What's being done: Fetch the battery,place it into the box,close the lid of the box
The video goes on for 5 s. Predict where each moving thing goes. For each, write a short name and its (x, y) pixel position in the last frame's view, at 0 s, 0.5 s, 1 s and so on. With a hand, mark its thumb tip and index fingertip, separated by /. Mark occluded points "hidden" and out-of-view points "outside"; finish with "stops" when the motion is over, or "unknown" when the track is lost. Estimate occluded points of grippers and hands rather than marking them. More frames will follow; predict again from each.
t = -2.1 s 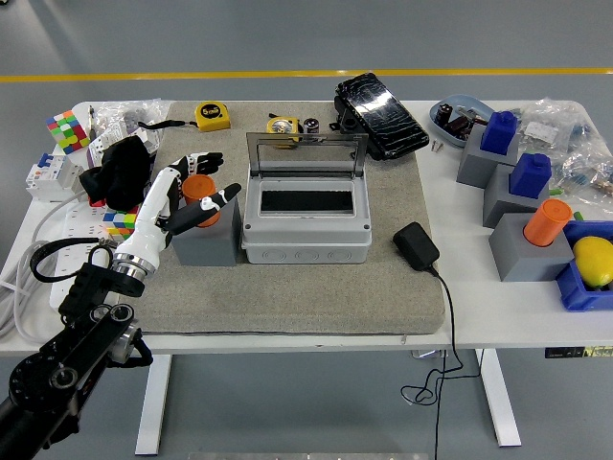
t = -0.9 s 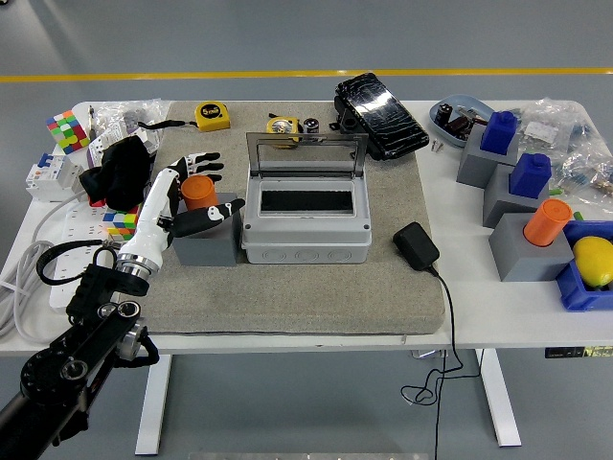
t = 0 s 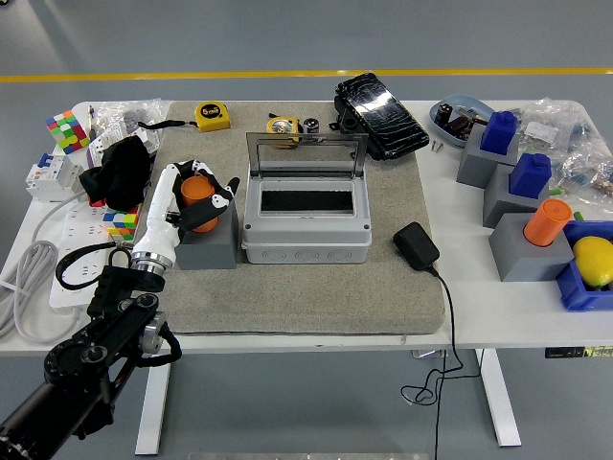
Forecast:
orange cylindrical battery: (200, 203) (227, 182) (315, 186) (329, 188) (330, 200) (310, 203) (308, 202) (312, 201) (318, 201) (322, 201) (335, 202)
white and black robot hand: (238, 180)/(220, 188) (270, 165)/(256, 176) (356, 202)/(343, 195) (358, 217)/(356, 186) (356, 226)/(368, 185) (369, 225)/(385, 169) (364, 225)/(372, 170) (317, 231)/(318, 187) (314, 235)/(313, 192) (332, 240)/(329, 197) (356, 241)/(352, 198)

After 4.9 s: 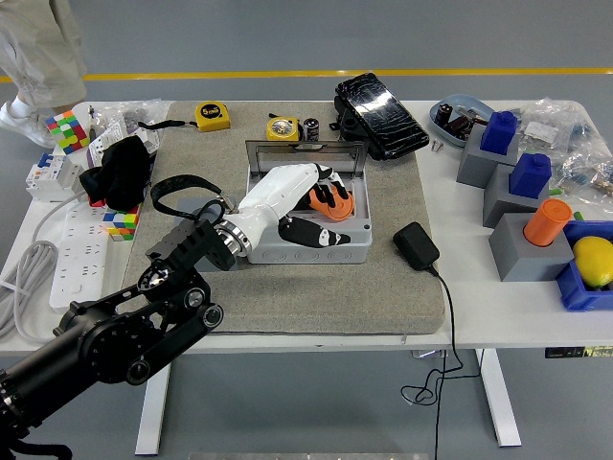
transparent hinged box lid: (306, 158) (306, 158) (306, 158) (306, 158) (292, 155) stops
white and black robot hand: (350, 240)/(346, 196) (383, 245)/(379, 203) (398, 238)/(394, 195) (402, 250)/(405, 195) (389, 248)/(391, 196) (400, 244)/(403, 190) (399, 243)/(406, 188) (389, 248)/(386, 204) (396, 243)/(393, 201) (390, 243)/(387, 201) (384, 254)/(381, 212)
human hand on the left: outside (57, 33)/(57, 49) (63, 3)/(57, 14) (112, 59)/(107, 69) (144, 51)/(141, 58) (197, 24)/(193, 30) (200, 27)/(194, 33) (197, 31)/(191, 38) (202, 32)/(196, 39) (202, 37)/(197, 44) (202, 37)/(196, 45)
human hand on the right: outside outside outside (293, 32)/(300, 44) (299, 84)/(311, 105) (303, 146)/(312, 163) stops

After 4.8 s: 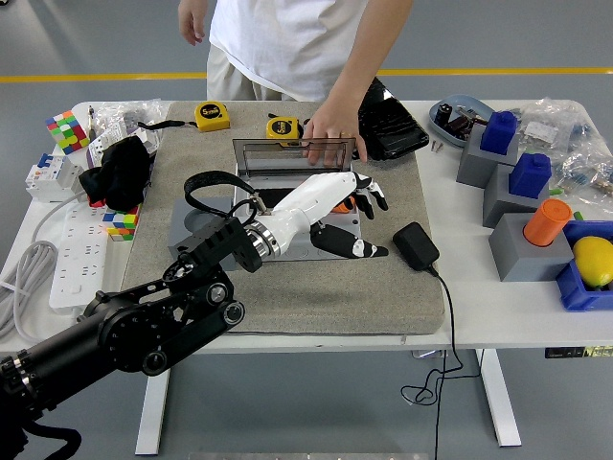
orange cylindrical battery: (329, 199) (325, 200) (325, 199) (332, 196) (334, 195) (330, 194) (314, 194) (294, 196) stops
transparent hinged box lid: (294, 156) (294, 156) (294, 156) (294, 156) (294, 156) (294, 156) (294, 156) (294, 156) (293, 157) (292, 161) (293, 177)
white and black robot hand: (388, 252)/(386, 209) (378, 257)/(374, 216) (386, 241)/(381, 201) (409, 235)/(405, 192) (394, 230)/(388, 190) (382, 227)/(375, 189) (378, 222)/(372, 184) (379, 190)/(369, 148) (348, 147)/(331, 103) (338, 174)/(318, 136) (334, 189)/(315, 152)
human hand on the left: (201, 37)/(195, 45) (203, 37)/(197, 44) (199, 37)/(193, 44) (200, 37)/(194, 44) (201, 37)/(195, 44) (201, 38)/(195, 45) (200, 40)/(193, 46) (200, 41)/(193, 48) (202, 43)/(195, 49) (204, 43)/(198, 51) (185, 36)/(182, 43)

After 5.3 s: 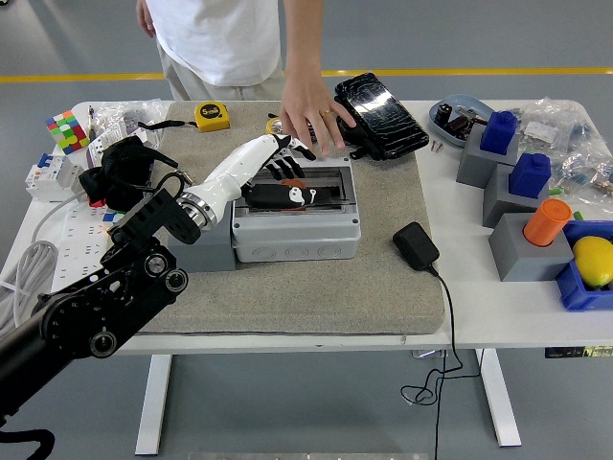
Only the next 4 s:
white and black robot hand: (336, 193)/(314, 158) (249, 127)/(235, 107) (189, 103)/(174, 92) (155, 95)/(146, 88) (156, 102)/(145, 95) (153, 100)/(142, 94) (146, 88)/(134, 82) (145, 99)/(134, 92) (143, 100)/(132, 95)

